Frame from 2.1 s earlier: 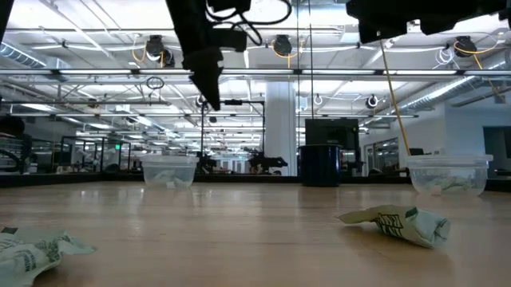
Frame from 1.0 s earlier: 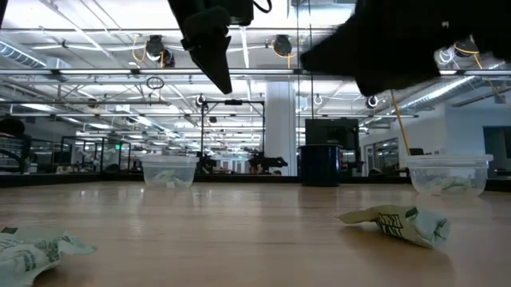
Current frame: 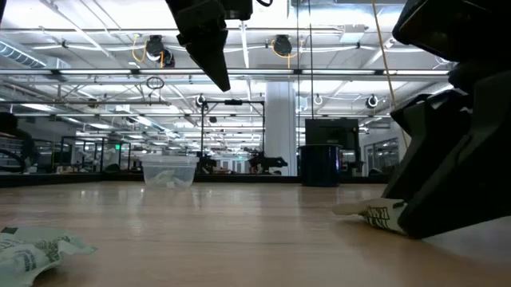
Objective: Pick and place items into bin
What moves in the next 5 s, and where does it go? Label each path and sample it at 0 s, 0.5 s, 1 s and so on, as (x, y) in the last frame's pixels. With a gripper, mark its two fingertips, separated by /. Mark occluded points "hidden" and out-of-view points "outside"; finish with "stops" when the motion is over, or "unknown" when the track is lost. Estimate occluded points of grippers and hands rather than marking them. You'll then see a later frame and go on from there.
crumpled green tea packet: (391, 218) (383, 129) (430, 131) (447, 165) (449, 182) stops
crumpled green tea packet: (34, 255) (34, 255) (34, 255) (34, 255) (34, 255) (34, 255) (35, 255) (40, 255) (73, 232) (126, 195) (168, 166)
robot's left gripper: (227, 90)/(228, 89) (227, 90)/(228, 89) (227, 89)/(229, 89) (236, 85)/(238, 84) (224, 86)/(221, 82) (19, 87)/outside (76, 123)/(27, 107) (74, 202)/(13, 200) (79, 235)/(72, 237) (163, 104)/(163, 104) (170, 155)/(170, 155)
robot's right gripper: (410, 206)/(393, 199) (395, 129)/(394, 129) (429, 102)/(429, 102) (445, 153)/(446, 152) (440, 154)/(443, 152) (408, 108)/(410, 111) (360, 17)/(359, 26) (356, 28)/(356, 37) (356, 28)/(356, 37) (356, 29)/(355, 38) (350, 37)/(350, 44)

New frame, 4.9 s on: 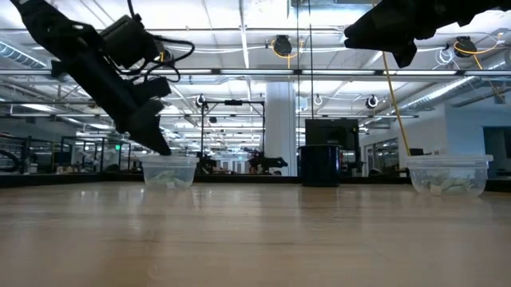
crumpled green tea packet: (168, 164) (167, 172) stops
robot's left gripper: (172, 153)/(172, 153) (169, 155)/(172, 155) (154, 59)/(155, 54) (122, 68)/(122, 63) (129, 75)/(122, 70) (129, 84)/(123, 79) (109, 41)/(99, 34) (111, 45)/(99, 37) (112, 58)/(100, 50) (120, 67)/(112, 61) (121, 67)/(112, 61)
robot's right gripper: (350, 36)/(351, 44) (352, 43)/(352, 50) (356, 33)/(356, 39) (389, 45)/(387, 52) (408, 67)/(404, 73) (413, 72)/(409, 78) (412, 74)/(407, 79) (412, 78)/(408, 83) (434, 71)/(424, 77) (436, 79)/(426, 84) (435, 73)/(425, 79)

